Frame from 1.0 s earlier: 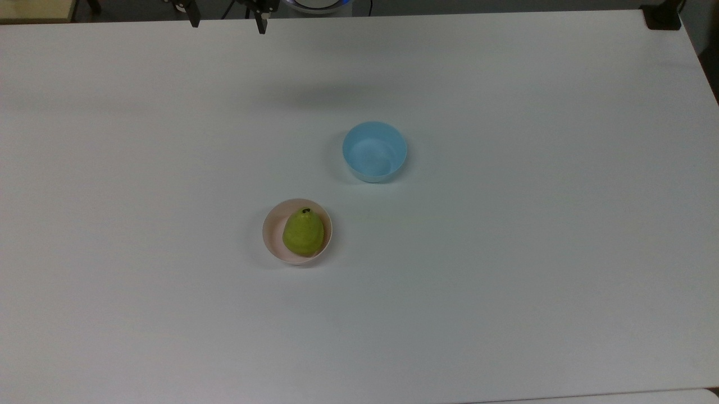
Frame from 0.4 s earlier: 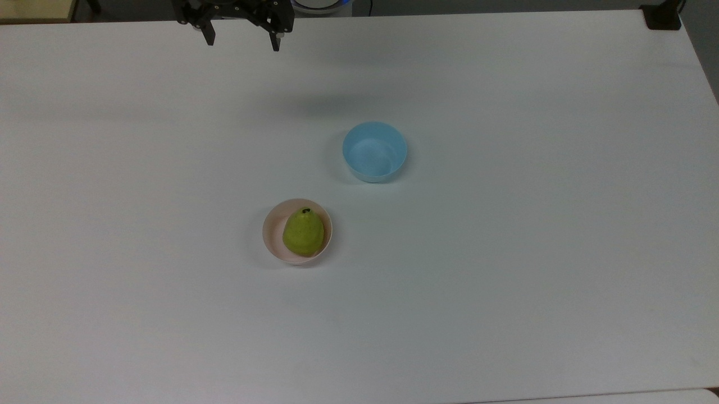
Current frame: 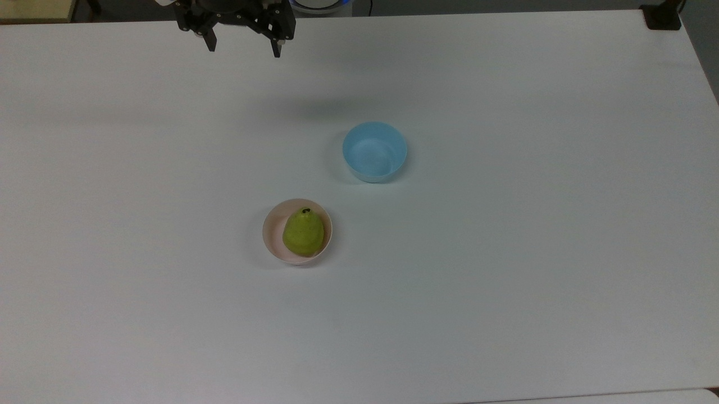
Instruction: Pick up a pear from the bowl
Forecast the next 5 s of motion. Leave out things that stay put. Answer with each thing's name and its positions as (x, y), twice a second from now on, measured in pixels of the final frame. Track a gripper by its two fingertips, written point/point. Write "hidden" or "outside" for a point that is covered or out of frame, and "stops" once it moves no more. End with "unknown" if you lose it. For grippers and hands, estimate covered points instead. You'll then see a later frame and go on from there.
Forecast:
green pear: (303, 232) (303, 232) (303, 232) (303, 232) (297, 235) (293, 231) (257, 176) (193, 148) (180, 171) stops
gripper: (216, 49)/(274, 54) (216, 107)/(274, 114) (254, 194)/(309, 199) (276, 224)/(327, 227) (281, 230)/(315, 232) (277, 227)/(311, 229) (244, 178)/(280, 178) (169, 144)/(203, 143) (163, 170)/(195, 169) (148, 154)/(199, 154) (176, 46)/(236, 45)

